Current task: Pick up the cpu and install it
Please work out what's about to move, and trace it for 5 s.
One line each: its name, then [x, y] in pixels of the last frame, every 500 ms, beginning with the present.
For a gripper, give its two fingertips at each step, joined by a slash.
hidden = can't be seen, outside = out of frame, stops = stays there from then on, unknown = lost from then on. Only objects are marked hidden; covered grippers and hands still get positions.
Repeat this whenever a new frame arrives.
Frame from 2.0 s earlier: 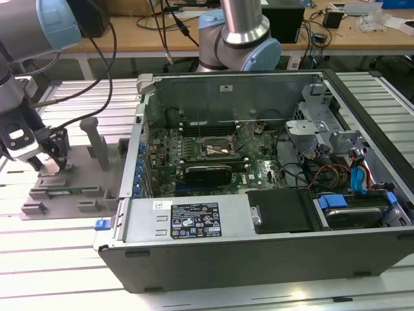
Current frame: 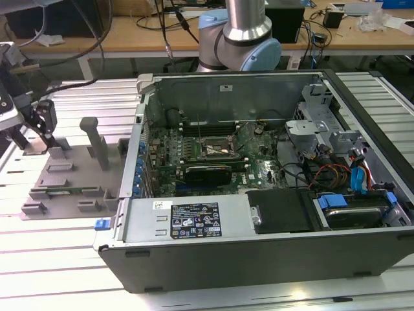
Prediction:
silver square CPU: [36, 147] [28, 133] [19, 119] [12, 108] [10, 103] [5, 94] [2, 86] [6, 85] [9, 85] [16, 84] [27, 84]
gripper: [49, 143]/[26, 145] [41, 129]/[17, 131] [33, 113]/[8, 115] [29, 104]/[2, 105] [26, 98]/outside [22, 90]/outside [17, 81]/outside [17, 80]/outside [25, 80]/outside [33, 80]/[5, 82] [46, 80]/[18, 82]

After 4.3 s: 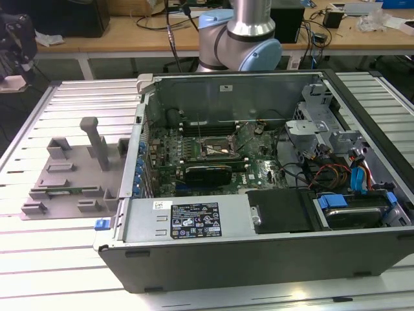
silver square CPU: [12, 84] [22, 84] [33, 84] [44, 83] [56, 83] [69, 82] [83, 82] [98, 82] [113, 82] [127, 81] [142, 81]
gripper: [30, 80]/[2, 82] [40, 80]/[12, 82] [52, 80]/[25, 82] [65, 80]/[37, 82] [74, 80]/[46, 82] [90, 80]/[63, 81] [102, 80]/[75, 81] [112, 80]/[85, 81] [124, 80]/[97, 81] [137, 80]/[110, 81] [160, 80]/[133, 81]

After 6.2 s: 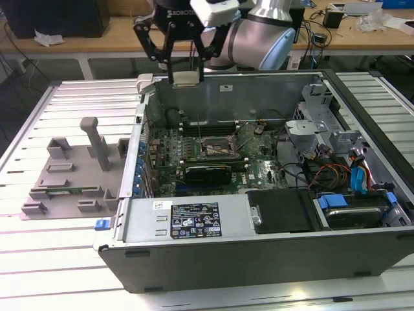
silver square CPU: [186, 79] [190, 81] [194, 84] [199, 91] [202, 95] [208, 101] [214, 106] [215, 109] [216, 113] [217, 116] [217, 119]
gripper: [202, 80]/[176, 81] [206, 80]/[180, 81] [208, 85]/[183, 86] [213, 93]/[188, 93] [216, 98]/[192, 98] [222, 105]/[198, 105] [227, 108]/[204, 108] [228, 112]/[206, 112] [227, 115]/[206, 115] [227, 118]/[206, 118] [227, 120]/[206, 121]

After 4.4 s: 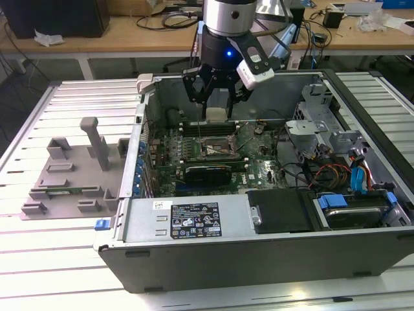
silver square CPU: [217, 115] [217, 119] [218, 122] [218, 126] stops
gripper: [227, 117]/[206, 117] [227, 120]/[206, 120] [228, 123]/[207, 123] [228, 126]/[208, 127] stops

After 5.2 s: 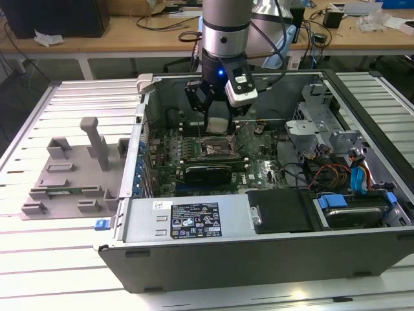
gripper: [228, 128]/[209, 125] [229, 128]/[210, 124] [229, 129]/[210, 123] [229, 130]/[211, 123] [229, 130]/[212, 122] [229, 131]/[214, 122] [229, 131]/[214, 121] [228, 132]/[216, 121] [228, 133]/[217, 121] stops

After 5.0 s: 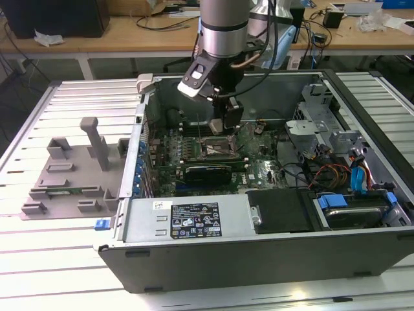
silver square CPU: [221, 126] [222, 127] [222, 128] [221, 132] [221, 136] [220, 138] [220, 140] [219, 140] [218, 142] [218, 144] [217, 145]
gripper: [227, 134]/[220, 121] [226, 135]/[222, 121] [226, 136]/[223, 123] [225, 140]/[222, 126] [224, 144]/[221, 131] [223, 147]/[220, 134] [223, 148]/[220, 135] [222, 148]/[219, 135] [220, 149]/[218, 136] [220, 152]/[217, 140] [219, 154]/[217, 141]

